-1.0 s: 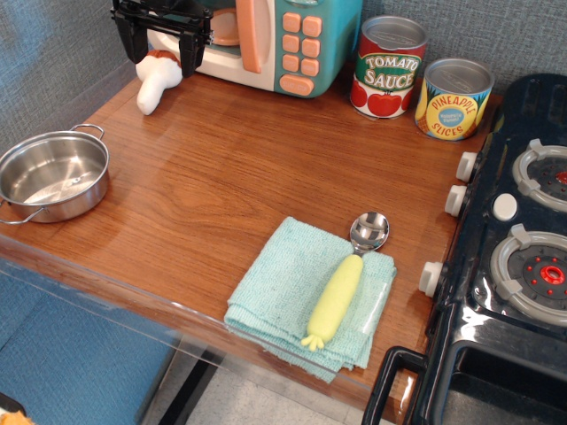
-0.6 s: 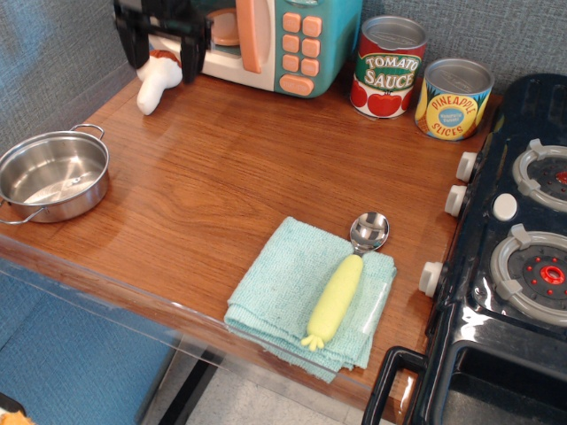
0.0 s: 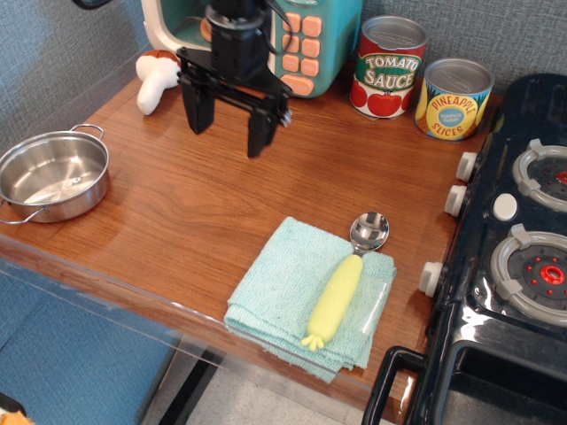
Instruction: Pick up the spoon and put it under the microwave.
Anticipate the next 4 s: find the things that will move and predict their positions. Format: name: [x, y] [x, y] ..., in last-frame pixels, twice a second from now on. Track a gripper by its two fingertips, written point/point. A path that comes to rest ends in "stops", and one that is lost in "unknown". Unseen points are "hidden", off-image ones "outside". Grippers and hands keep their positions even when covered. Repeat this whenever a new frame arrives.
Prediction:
spoon with yellow-green handle: [345, 281] [345, 281] [345, 281] [343, 281] [330, 272] [314, 203] [252, 138] [242, 143] [242, 144]
black robot gripper: [198, 132]/[254, 156] [266, 201]/[329, 239] [276, 262]/[343, 305] [276, 295]/[337, 334] [280, 307]/[314, 328] [264, 234]/[299, 252] [213, 166]/[242, 181] [203, 169]/[228, 183] [191, 162]/[237, 187]

